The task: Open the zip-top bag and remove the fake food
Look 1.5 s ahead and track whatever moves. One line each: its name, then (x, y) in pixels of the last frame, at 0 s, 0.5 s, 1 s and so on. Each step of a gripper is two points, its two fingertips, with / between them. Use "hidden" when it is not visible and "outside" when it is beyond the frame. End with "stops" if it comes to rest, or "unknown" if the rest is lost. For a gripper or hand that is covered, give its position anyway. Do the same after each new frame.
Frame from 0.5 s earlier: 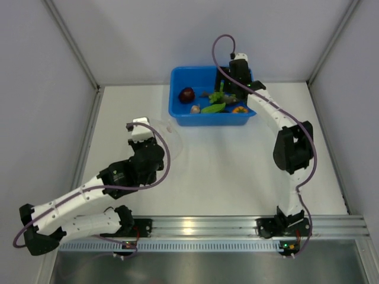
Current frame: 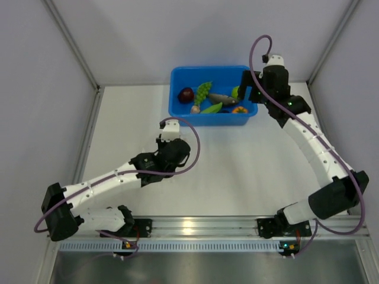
robot's left gripper: (169, 146)/(175, 146) (152, 140)/(174, 138) (120, 136)/(144, 132) (109, 145)/(134, 140)
robot's right gripper: (239, 90)/(262, 92) (263, 114)/(289, 115) (281, 135)/(308, 137) (283, 145)/(310, 147)

